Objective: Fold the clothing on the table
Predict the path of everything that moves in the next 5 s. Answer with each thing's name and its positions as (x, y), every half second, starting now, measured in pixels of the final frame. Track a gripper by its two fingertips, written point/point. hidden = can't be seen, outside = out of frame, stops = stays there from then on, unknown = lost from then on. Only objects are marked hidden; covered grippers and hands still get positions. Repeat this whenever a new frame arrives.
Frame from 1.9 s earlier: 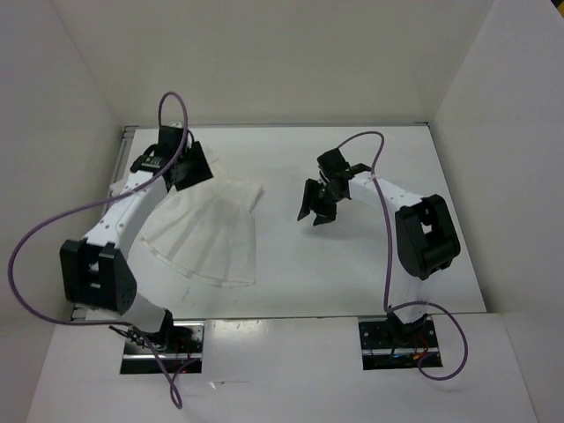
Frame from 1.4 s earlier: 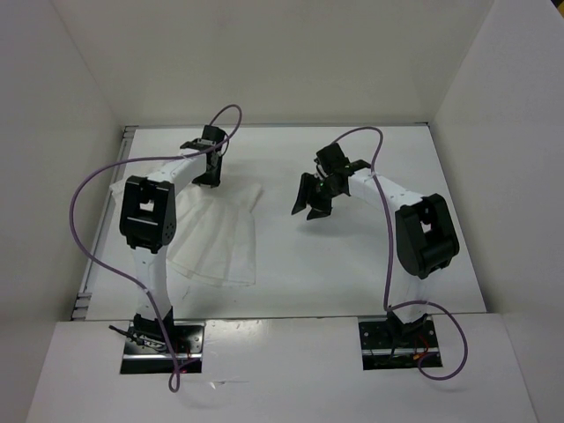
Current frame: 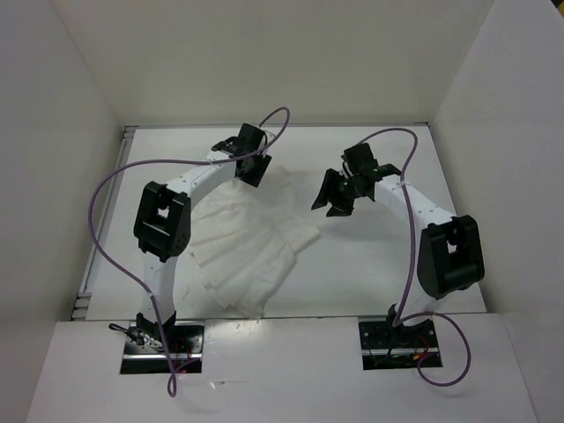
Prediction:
white pleated skirt: (248, 238) (248, 238) (248, 238) (254, 234) (292, 207) (297, 195) (255, 205) (248, 202) (265, 204) (285, 207) (287, 207)
robot's left gripper: (241, 176)/(255, 183) (253, 188)/(265, 196) (255, 191)/(259, 194) (275, 183)/(275, 183) (318, 149)/(318, 149) (275, 102)/(275, 102) (201, 179)/(212, 168) (218, 182)/(230, 173) (231, 214)/(243, 208) (252, 230)/(265, 225) (229, 154)/(237, 152)
robot's right gripper: (313, 208)/(326, 214) (314, 210)/(327, 216) (313, 211)/(327, 217) (314, 210)/(328, 216) (393, 173)/(406, 184) (409, 167)/(423, 180) (369, 177)/(381, 185) (284, 201)/(284, 201) (293, 221)/(293, 221) (337, 200)/(340, 201) (330, 156)/(337, 160)

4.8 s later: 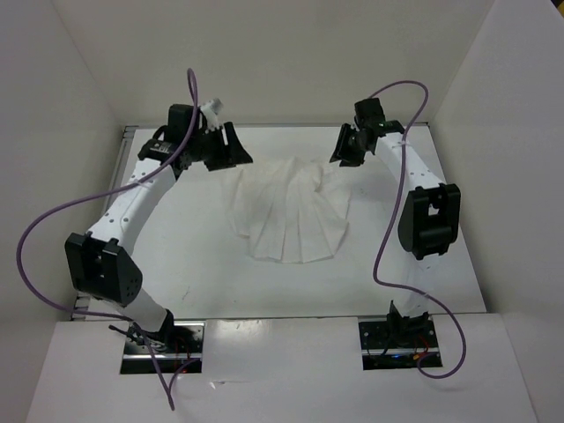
white pleated skirt: (287, 207) (287, 207) (287, 207) (291, 213) (296, 219) (300, 223) (302, 226) (302, 227) (301, 226) (302, 157) (298, 161)
robot's left gripper: (237, 165)/(252, 160) (226, 158)/(238, 157) (232, 154)/(244, 156) (249, 150)/(249, 150) (251, 168)/(251, 168) (250, 174)/(250, 174) (249, 174)/(249, 174) (250, 175)/(250, 175) (249, 176)/(249, 176) (238, 116)/(238, 116) (231, 134)/(231, 134)
robot's right gripper: (331, 161)/(340, 165) (329, 161)/(336, 165) (331, 166)/(339, 170) (333, 166)/(341, 170) (330, 174)/(336, 178) (328, 175)/(332, 178) (331, 183)/(336, 187) (327, 183)/(330, 185) (319, 193)/(319, 193) (348, 113)/(348, 113) (351, 135)/(351, 135)

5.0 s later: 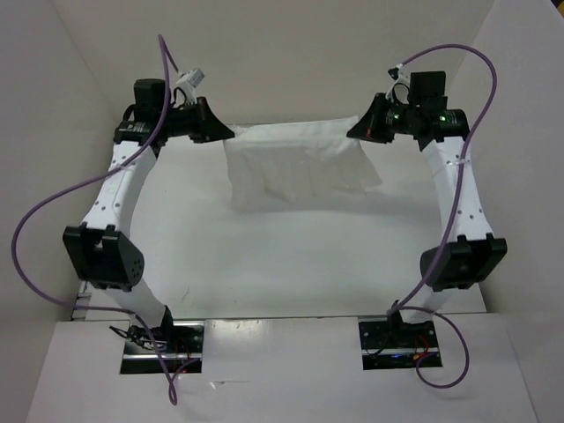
white pleated skirt: (298, 161) (284, 219) (285, 154) (288, 171) (293, 234) (297, 243) (300, 234) (302, 227) (303, 223) (303, 219) (301, 217)
robot's left gripper: (232, 133)/(232, 133) (217, 132)/(217, 132) (238, 140)/(238, 140) (231, 119)/(231, 119) (242, 243)/(242, 243) (244, 222)/(244, 222) (252, 214)/(252, 214) (241, 214)/(241, 214) (243, 207)/(243, 207) (246, 199)/(246, 199) (213, 187)/(235, 178)
robot's right gripper: (351, 134)/(351, 134) (355, 151)/(355, 151) (342, 146)/(342, 146) (345, 136)/(345, 136) (328, 250)/(328, 250) (348, 246)/(348, 246) (354, 226)/(354, 226) (351, 221)/(351, 221) (346, 205)/(346, 205) (341, 194)/(341, 194) (350, 171)/(368, 179)

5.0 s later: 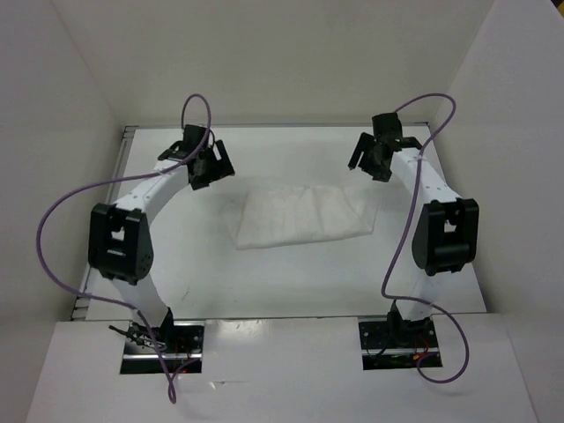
white pleated skirt: (301, 217) (301, 217) (298, 217) (292, 217) (286, 217) (281, 218) (276, 218) (273, 218) (269, 218) (267, 217) (264, 217)
robot's left gripper: (211, 183)/(233, 174) (256, 192)/(256, 192) (266, 187)/(266, 187) (282, 199)/(282, 199) (291, 227)/(291, 227) (295, 234)/(295, 234) (301, 233)/(301, 233) (249, 186)/(249, 186) (214, 217)/(214, 217) (225, 226)/(225, 226) (227, 225)/(227, 225)
robot's right gripper: (352, 168)/(372, 177) (358, 203)/(381, 214) (353, 216)/(373, 228) (351, 227)/(351, 227) (347, 228)/(347, 228) (334, 217)/(334, 217) (312, 200)/(312, 200) (313, 202)/(313, 202) (306, 202)/(306, 202) (270, 201)/(270, 201) (238, 207)/(238, 207)

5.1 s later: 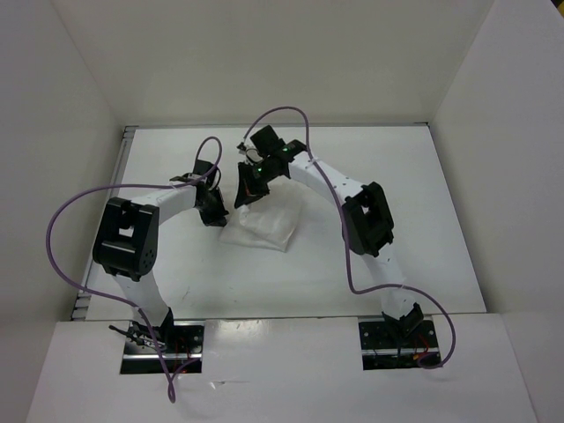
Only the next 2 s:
robot's left gripper: (227, 225)/(227, 225) (210, 213)/(210, 213) (230, 196)/(230, 196) (237, 236)/(237, 236) (209, 196)/(227, 187)
robot's right gripper: (235, 208)/(235, 208) (220, 209)/(227, 211) (296, 153)/(302, 156) (337, 184)/(342, 188) (349, 192)/(356, 197)

